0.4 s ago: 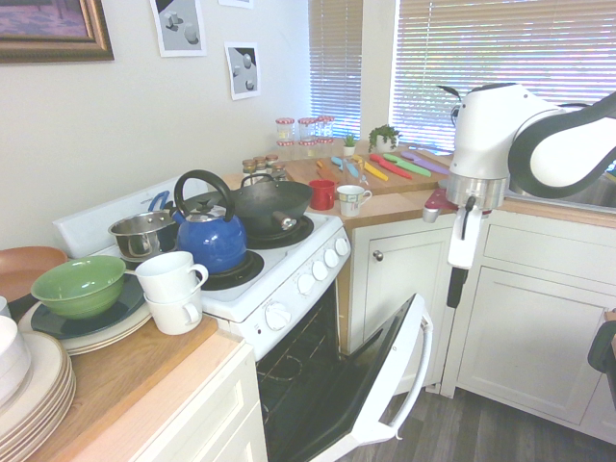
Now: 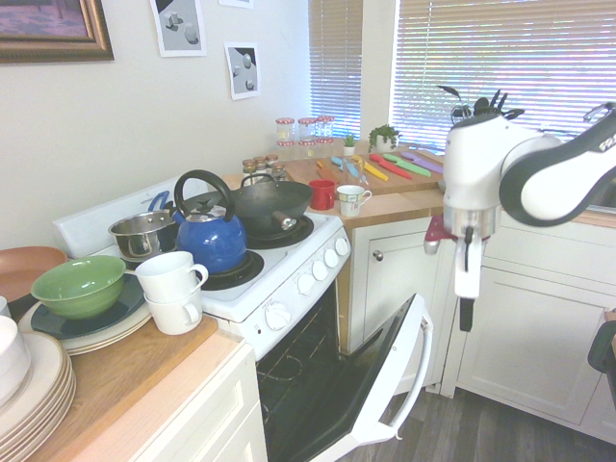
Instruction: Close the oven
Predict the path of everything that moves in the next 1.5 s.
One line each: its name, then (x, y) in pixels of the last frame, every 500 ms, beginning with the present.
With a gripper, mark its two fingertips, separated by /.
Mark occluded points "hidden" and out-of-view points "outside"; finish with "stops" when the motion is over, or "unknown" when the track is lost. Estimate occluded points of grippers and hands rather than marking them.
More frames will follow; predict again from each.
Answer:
robot gripper: (466, 331)/(471, 304) (450, 397)/(461, 365) (411, 392)/(428, 365) (386, 398)/(404, 371)

